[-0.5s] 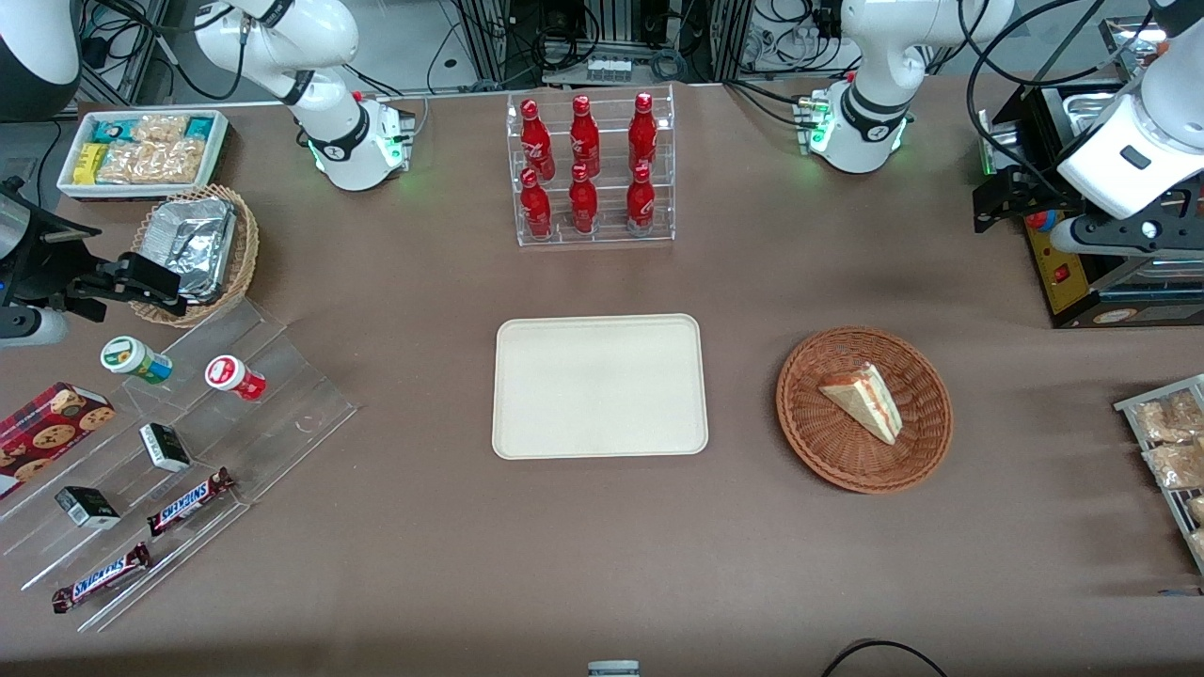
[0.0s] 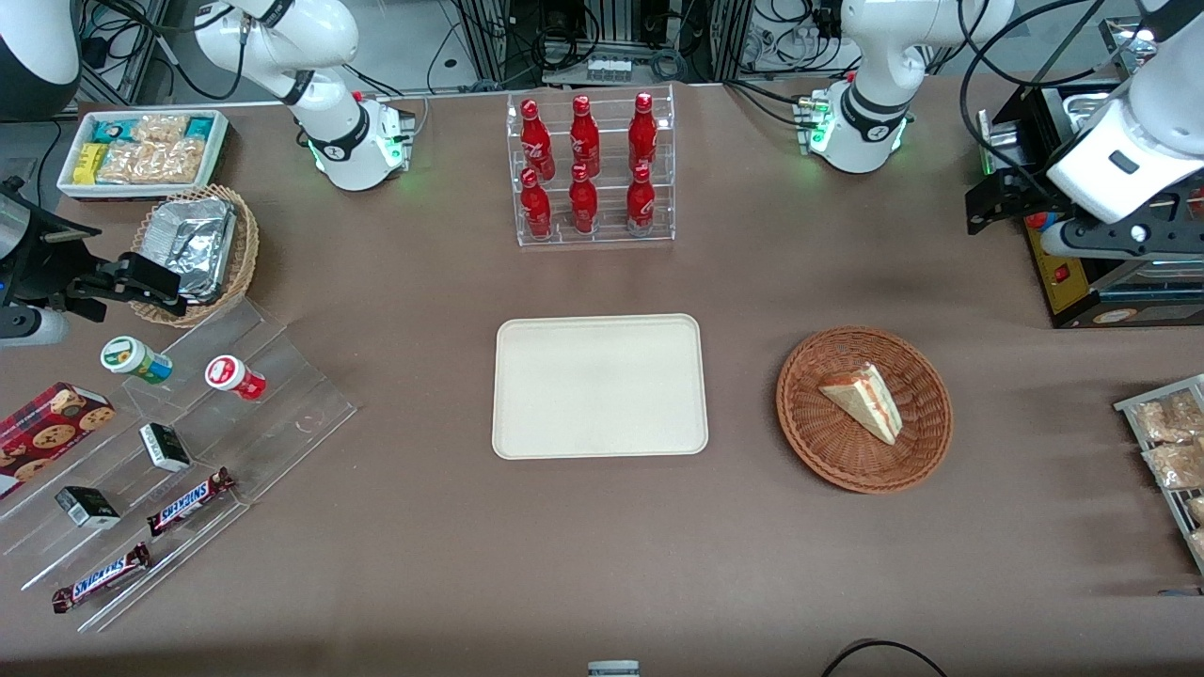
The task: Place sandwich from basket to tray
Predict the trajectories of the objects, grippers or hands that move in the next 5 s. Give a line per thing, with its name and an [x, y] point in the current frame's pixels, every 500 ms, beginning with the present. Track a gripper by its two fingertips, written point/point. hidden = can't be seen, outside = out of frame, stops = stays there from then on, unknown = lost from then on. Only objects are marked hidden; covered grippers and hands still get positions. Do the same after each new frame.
triangular sandwich: [864, 401] [864, 401] [864, 401] [864, 401] [864, 401] [864, 401] [864, 401] [864, 401] [864, 401] [850, 402] [790, 392]
gripper: [972, 228]/[1052, 231] [935, 267]/[1004, 252] [924, 327]/[975, 289] [904, 370]/[939, 325] [883, 383]/[914, 341] [876, 397]/[906, 356] [857, 401]/[887, 362] [854, 399]/[884, 360] [855, 394]/[874, 367] [856, 393]/[864, 382] [803, 374]/[809, 369]

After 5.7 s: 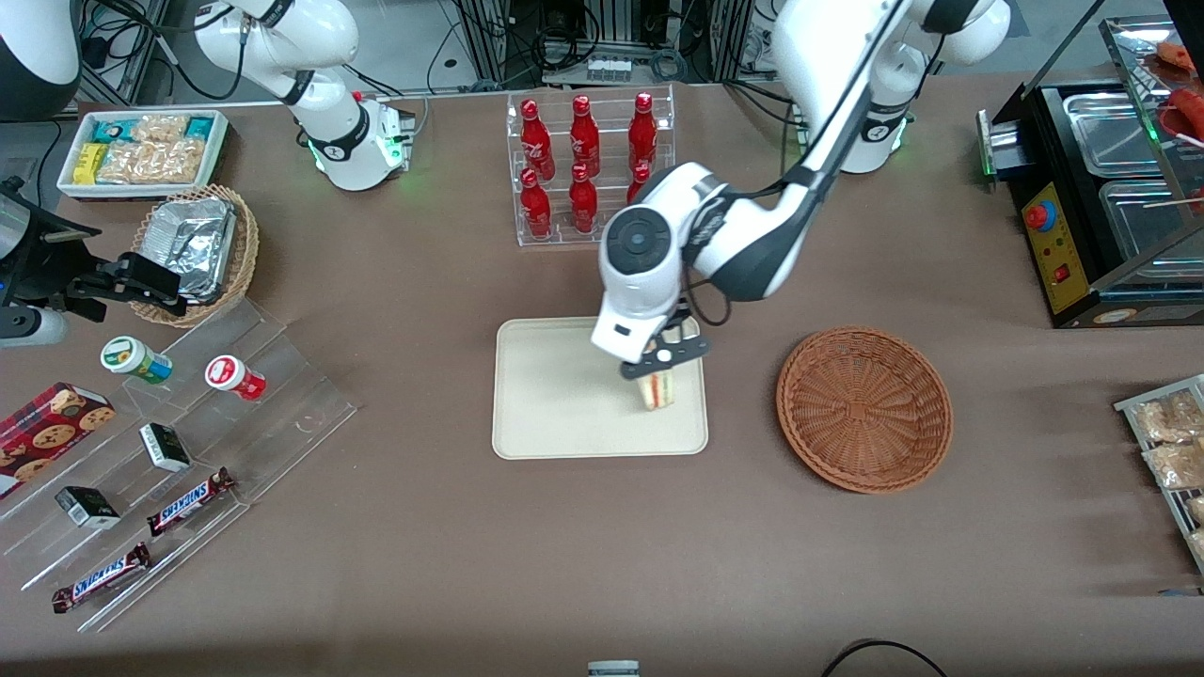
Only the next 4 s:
triangular sandwich: [655, 372] [620, 363] [629, 367] stops
gripper: [645, 340]/[652, 337] [618, 333]/[625, 332] [626, 339]/[633, 338] [622, 346]/[639, 345] [599, 347]/[651, 340] [688, 303]/[751, 282] [833, 242]/[904, 220] [953, 220]/[1028, 208] [991, 221]/[1066, 213]

